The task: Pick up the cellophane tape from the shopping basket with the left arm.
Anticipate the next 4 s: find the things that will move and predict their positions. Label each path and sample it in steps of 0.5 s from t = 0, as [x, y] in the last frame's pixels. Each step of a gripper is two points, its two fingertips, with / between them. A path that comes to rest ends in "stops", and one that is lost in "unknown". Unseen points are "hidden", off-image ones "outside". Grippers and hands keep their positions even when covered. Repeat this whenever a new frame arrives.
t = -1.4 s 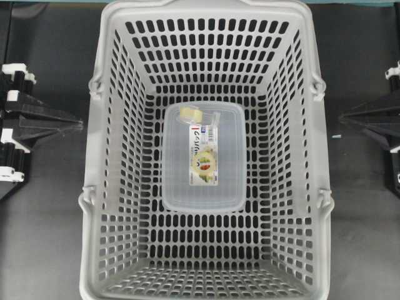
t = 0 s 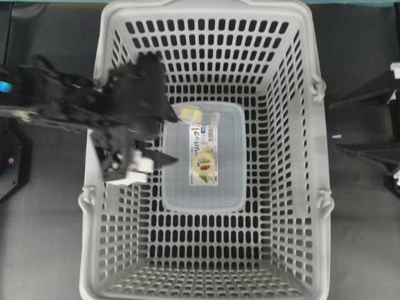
yellowish cellophane tape roll: [204, 163] [204, 163] [204, 163] [204, 163] [206, 152] [206, 144] [205, 142] [204, 140] [204, 139]
left gripper: [178, 119]/[177, 161] [185, 127]/[184, 162] [192, 135]/[191, 163] [199, 143]/[198, 164] [200, 139]/[199, 151] [200, 135]/[200, 142] [199, 134]/[199, 140] [198, 132]/[197, 138] [198, 131]/[197, 137]

